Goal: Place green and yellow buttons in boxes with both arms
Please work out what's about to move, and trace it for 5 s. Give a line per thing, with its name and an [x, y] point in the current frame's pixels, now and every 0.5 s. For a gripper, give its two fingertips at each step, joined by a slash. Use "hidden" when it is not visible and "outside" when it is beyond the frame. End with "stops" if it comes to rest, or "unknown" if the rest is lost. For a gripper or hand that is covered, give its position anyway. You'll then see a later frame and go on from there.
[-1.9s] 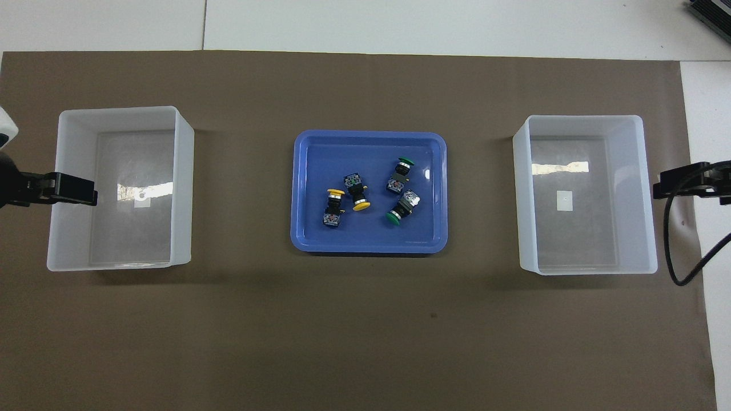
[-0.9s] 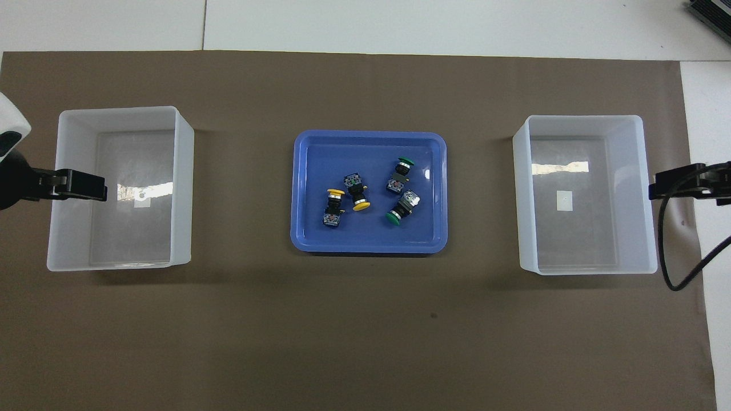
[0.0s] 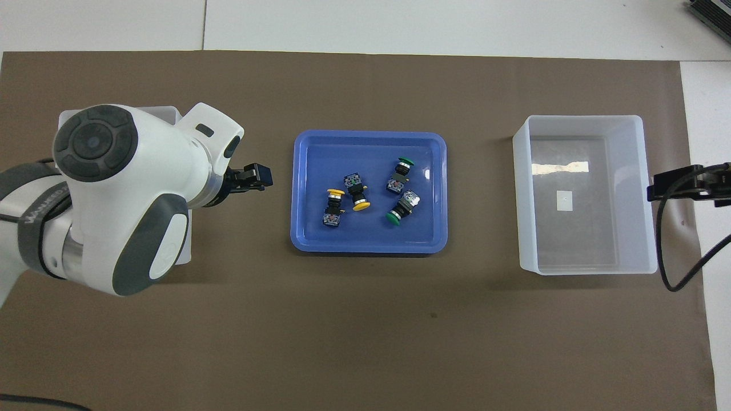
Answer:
yellow push button: [333, 208] [333, 208] [333, 208] hidden hidden hidden hidden [331, 201] [306, 174] [204, 149] [144, 153]
robot's left gripper: [259, 183]/[210, 194] [292, 185]/[247, 199] [333, 199]/[293, 213] [346, 196]/[308, 211] [352, 199]/[319, 210] [349, 201]/[321, 209] [342, 203]/[324, 208] [339, 200]/[322, 205] [311, 167]/[293, 174] [218, 138]/[198, 146] [132, 143]/[111, 147]
robot's right gripper: [716, 199]/[653, 194] [714, 202]/[651, 197] [715, 201]/[652, 196] [714, 202]/[652, 197] [713, 205]/[651, 200] [713, 206]/[651, 200] [712, 207]/[650, 202] [711, 204]/[650, 198] [645, 177]/[588, 166] [508, 152]/[464, 138] [427, 164]/[388, 153]

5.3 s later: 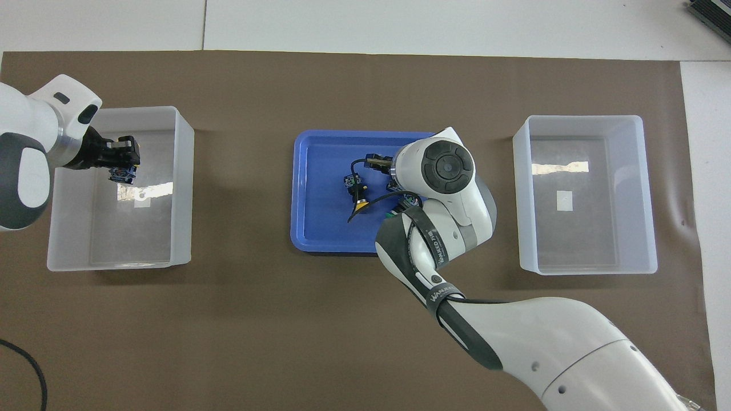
yellow push button: [123, 163] [143, 181] [159, 186] [159, 186] [159, 186] hidden [159, 186] stops
yellow push button: [358, 192] [358, 192] [358, 192] [358, 192] [358, 192] [358, 192] [358, 192] hidden [356, 191] [355, 190] [348, 181]
green push button: [400, 175] [400, 175] [403, 173] [454, 158] [572, 164] [585, 190] [571, 198] stops
robot's left gripper: [134, 158]/[114, 162] [153, 178]/[134, 181] [168, 180]/[145, 184] [139, 152]/[94, 157] [216, 146]/[170, 157] [325, 163]/[284, 181] [372, 184]/[336, 200] [378, 194]/[345, 208] [368, 192]/[345, 202] [359, 187]/[345, 193] [356, 184]/[343, 190]
robot's right gripper: [416, 172]/[378, 163] [421, 173]/[383, 165] [412, 174]/[395, 170] [465, 155]/[445, 150] [589, 160]/[568, 158] [593, 189]/[574, 188] [588, 193]/[563, 191] [609, 183]/[567, 181] [647, 177]/[597, 173] [713, 184]/[652, 178] outside/[677, 191]

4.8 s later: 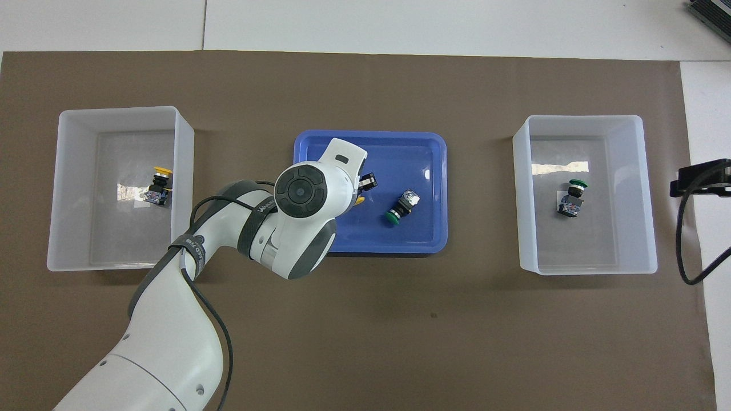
yellow push button: [354, 188] [338, 167] [266, 134] [180, 144] [115, 162] [111, 183] [120, 188] [127, 191] stops
green push button: [403, 207] [403, 207] [403, 207] [403, 207] [403, 207] [403, 207] [403, 207] [404, 207] [440, 200] [519, 185] [591, 189]
robot's left gripper: [358, 187]/[345, 192] [342, 164]/[329, 171] [272, 131]/[258, 139] [161, 138]/[144, 143] [121, 164]/[105, 165] [115, 186]/[100, 187] [126, 189]/[105, 190] [124, 179]/[83, 180] [98, 152]/[52, 152] [112, 149]/[66, 148] [146, 134]/[97, 139]
robot's right gripper: outside/[676, 188] outside/[673, 191] [716, 199]/[653, 187] [568, 176]/[518, 161] [451, 185]/[412, 168] [426, 197]/[389, 181] [422, 215]/[387, 199] [420, 218]/[393, 205] [417, 214]/[401, 206] [497, 191]/[479, 184] [621, 192]/[602, 189]

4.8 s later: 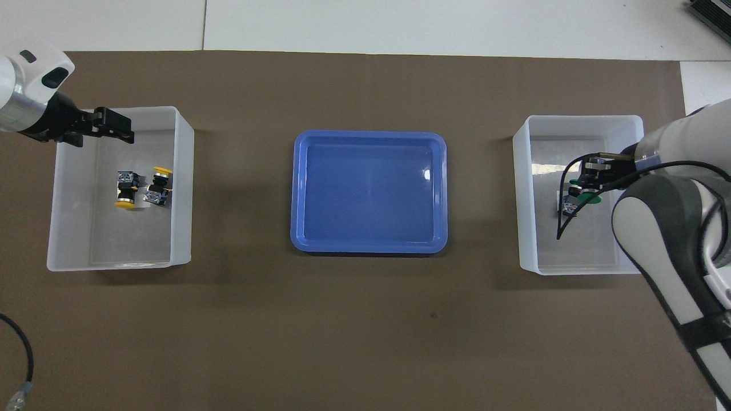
green push button: [591, 183] [592, 200] [593, 215] stops
robot's left gripper: [127, 137]/[79, 141] [127, 147]/[76, 153] [92, 166]/[31, 171] [117, 189]/[60, 193] [125, 182]/[71, 185] [101, 175]/[42, 180] [101, 174]/[41, 178] [108, 175]/[50, 178] [106, 169]/[47, 172] [97, 163]/[37, 167] [97, 163]/[36, 167]
robot's right gripper: [601, 184]/[581, 180] [614, 207]/[596, 205] [603, 213]/[579, 211] [637, 184]/[591, 180] [705, 180]/[648, 175] outside/[691, 201] outside/[680, 202] outside/[683, 203] outside/[675, 203] outside/[670, 200] outside/[669, 200]

